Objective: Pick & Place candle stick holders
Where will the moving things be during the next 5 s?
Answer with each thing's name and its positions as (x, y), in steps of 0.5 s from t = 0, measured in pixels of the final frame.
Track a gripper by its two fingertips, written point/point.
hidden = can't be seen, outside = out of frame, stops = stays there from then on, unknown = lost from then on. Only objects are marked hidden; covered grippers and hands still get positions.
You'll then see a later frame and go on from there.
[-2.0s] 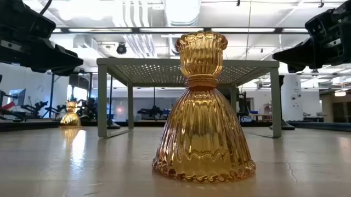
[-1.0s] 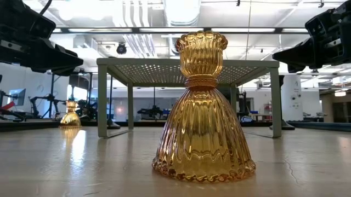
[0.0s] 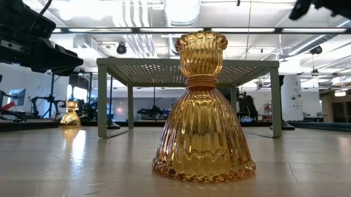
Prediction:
robot's right gripper: outside (225, 32)/(225, 32) (215, 62)/(216, 64) (211, 75)/(213, 76) (207, 78)/(209, 79) (207, 81)/(207, 81) (211, 56)/(211, 56) (212, 22)/(212, 22) (197, 4)/(197, 4) (183, 4)/(183, 4) (179, 21)/(179, 21)

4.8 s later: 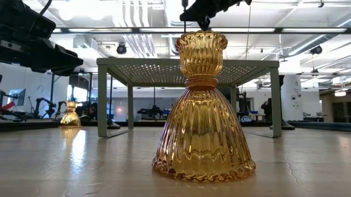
robot's left gripper: (82, 67)/(81, 67) (82, 67)/(81, 67) (82, 67)/(81, 67) (82, 67)/(81, 67) (82, 67)/(81, 67) (82, 67)/(81, 67) (82, 67)/(81, 67) (82, 67)/(81, 67) (82, 67)/(81, 67) (85, 54)/(84, 54) (94, 45)/(94, 45)
robot's right gripper: (181, 17)/(181, 17) (179, 21)/(179, 21) (180, 23)/(180, 24) (182, 22)/(181, 28) (207, 23)/(206, 30) outside/(242, 9) outside (266, 14)/(263, 18) (251, 20)/(250, 21) stops

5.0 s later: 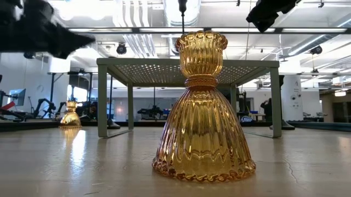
robot's left gripper: (94, 45)/(94, 45) (90, 59)/(91, 58) (87, 67)/(92, 67) (90, 68)/(96, 67) (90, 67)/(96, 66) (90, 67)/(96, 66) (90, 67)/(96, 66) (90, 67)/(96, 66) (90, 65)/(96, 64) (90, 65)/(96, 64) (93, 63)/(98, 61)
robot's right gripper: (249, 18)/(248, 20) (247, 16)/(246, 17) (243, 14)/(242, 15) (248, 2)/(246, 4) outside outside (220, 14)/(220, 15) (220, 22)/(216, 34) (278, 24)/(257, 44) (304, 57)/(283, 67) (289, 97)/(258, 109)

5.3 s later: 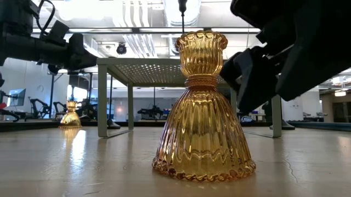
amber ribbed glass candle holder: (203, 109) (203, 109) (203, 109) (214, 105) (225, 100) (229, 92) (209, 71) (189, 49) (185, 46) (185, 51) (186, 52)
robot's right gripper: (280, 99)/(244, 111) (245, 73)/(211, 90) (228, 49)/(197, 71) (218, 88)/(180, 112) (199, 72)/(178, 92) (217, 35)/(199, 54) outside (174, 30)/(176, 35) (180, 45)/(183, 48) (179, 51)/(183, 54) (180, 54)/(184, 56)

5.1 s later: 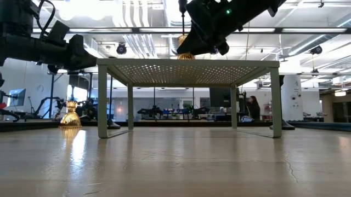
slim black candlestick holder: (111, 97) (111, 97) (111, 97) (111, 97) (111, 97) (110, 96) (109, 93) (108, 90) (106, 74) (107, 39) (113, 13)
robot's left gripper: (93, 65)/(99, 63) (93, 65)/(99, 63) (93, 65)/(99, 63) (94, 65)/(99, 63) (94, 65)/(99, 63) (97, 65)/(102, 63) (101, 80)/(109, 80) (110, 80)/(115, 80) (116, 63)/(116, 63) (115, 18)/(115, 18) outside
robot's right gripper: (180, 54)/(184, 56) (179, 54)/(184, 58) (177, 54)/(185, 60) (182, 50)/(189, 56) (207, 30)/(210, 39) (245, 51)/(244, 54) (251, 49)/(249, 51) (251, 51)/(250, 51) (252, 53)/(251, 53) stops

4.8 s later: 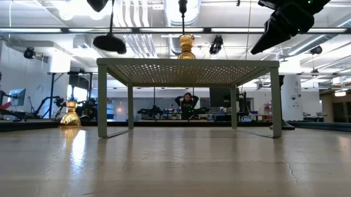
slim black candlestick holder: (111, 19) (116, 3) (161, 4) (179, 19) (182, 21) (185, 23) (188, 24) stops
robot's left gripper: outside outside outside outside outside outside outside outside outside (180, 1)/outside (148, 0)/outside

